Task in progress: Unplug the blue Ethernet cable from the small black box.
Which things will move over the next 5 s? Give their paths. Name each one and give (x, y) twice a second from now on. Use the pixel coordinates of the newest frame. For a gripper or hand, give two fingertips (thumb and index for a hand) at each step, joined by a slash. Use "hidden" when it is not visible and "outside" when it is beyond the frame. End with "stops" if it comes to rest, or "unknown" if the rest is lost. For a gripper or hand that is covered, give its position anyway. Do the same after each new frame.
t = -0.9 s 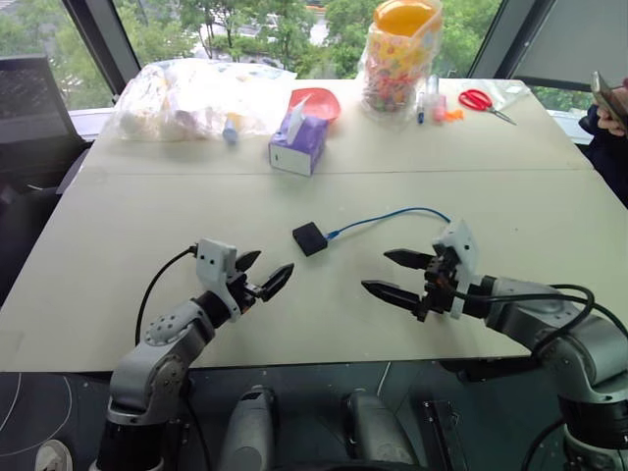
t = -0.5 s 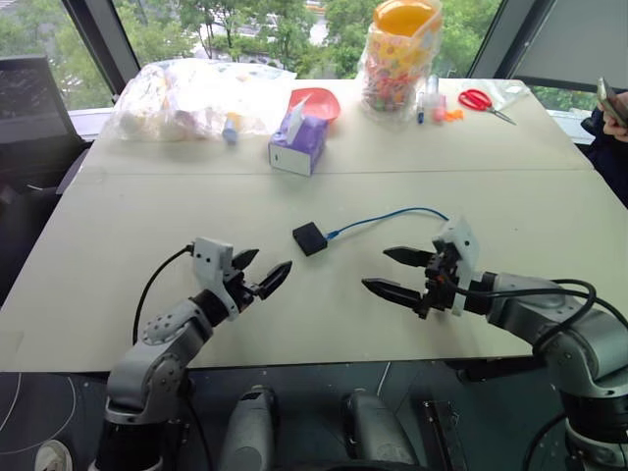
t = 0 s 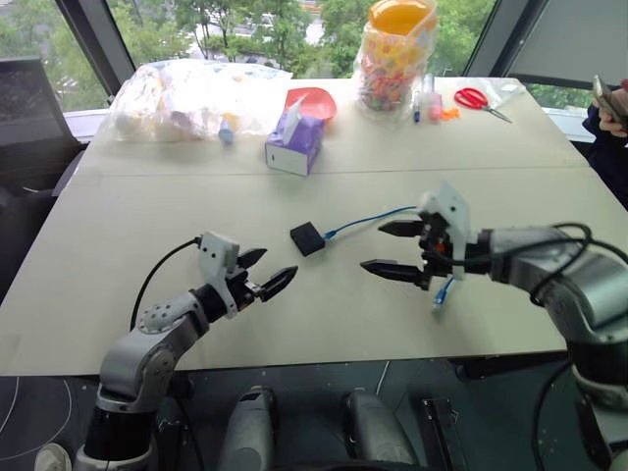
small black box: (309, 238) (309, 238) (303, 228) (298, 217) (297, 231) (288, 228) (287, 234) (278, 244) stops
blue Ethernet cable: (422, 228) (422, 228) (417, 231) (411, 235) (409, 252) (413, 256) (413, 259) (412, 264) (421, 269) stops
left gripper: (267, 249)/(298, 266) (266, 252)/(295, 272) (262, 250)/(290, 271) (259, 249)/(286, 270) (265, 219)/(284, 239) (281, 211)/(295, 231) (287, 222)/(294, 230) (281, 232)/(286, 239) stops
right gripper: (378, 229)/(359, 264) (342, 207)/(336, 239) (331, 212)/(327, 232) (319, 218)/(319, 225) (318, 236)/(318, 240) (312, 230)/(312, 235) (313, 233)/(313, 244) (315, 228)/(311, 267) (308, 243)/(303, 260) (306, 247)/(300, 259) (304, 249)/(299, 261)
human hand: (612, 93)/(598, 108) (612, 83)/(599, 102) (606, 88)/(593, 104) (600, 92)/(588, 106) (591, 91)/(582, 108) (597, 93)/(586, 108) (597, 94)/(585, 108) (599, 96)/(587, 110) (595, 96)/(585, 113) (596, 92)/(587, 110) (591, 94)/(582, 114)

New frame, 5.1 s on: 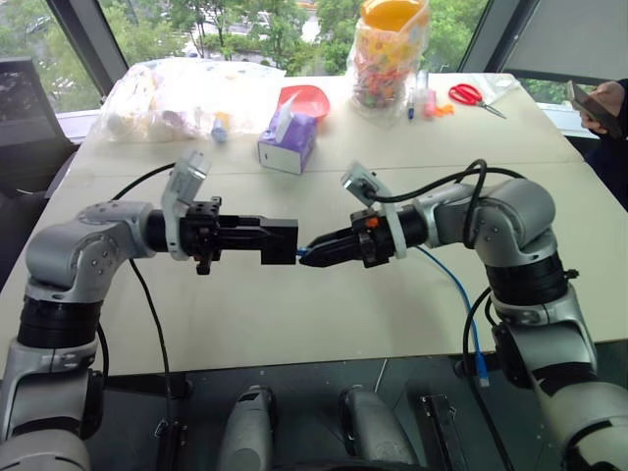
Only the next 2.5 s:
small black box: (280, 241) (276, 247) (255, 257) (272, 258) (286, 250) (301, 226)
blue Ethernet cable: (424, 272) (427, 273) (440, 268) (454, 243) (461, 248) (468, 250)
left gripper: (283, 229)/(287, 236) (280, 235)/(284, 243) (259, 244)/(263, 253) (277, 246)/(282, 254) (290, 241)/(295, 250) (305, 217)/(311, 227)
right gripper: (304, 249)/(299, 262) (307, 250)/(303, 259) (322, 240)/(320, 247) (356, 170)/(354, 175) (372, 167)/(357, 197) (399, 163)/(368, 191)

